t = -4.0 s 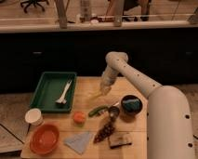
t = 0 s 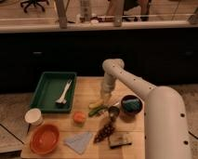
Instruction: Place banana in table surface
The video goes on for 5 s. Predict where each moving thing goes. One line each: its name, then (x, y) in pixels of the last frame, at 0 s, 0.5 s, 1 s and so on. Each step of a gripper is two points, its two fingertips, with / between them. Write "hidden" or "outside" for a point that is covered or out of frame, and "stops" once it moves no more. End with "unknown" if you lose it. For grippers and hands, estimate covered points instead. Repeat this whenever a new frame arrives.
yellow banana: (96, 105) (96, 103) (96, 102) (98, 100) stops
robot's right gripper: (104, 104)/(101, 100) (105, 105)/(98, 97) (106, 104)/(95, 92) (105, 103)/(94, 91) stops

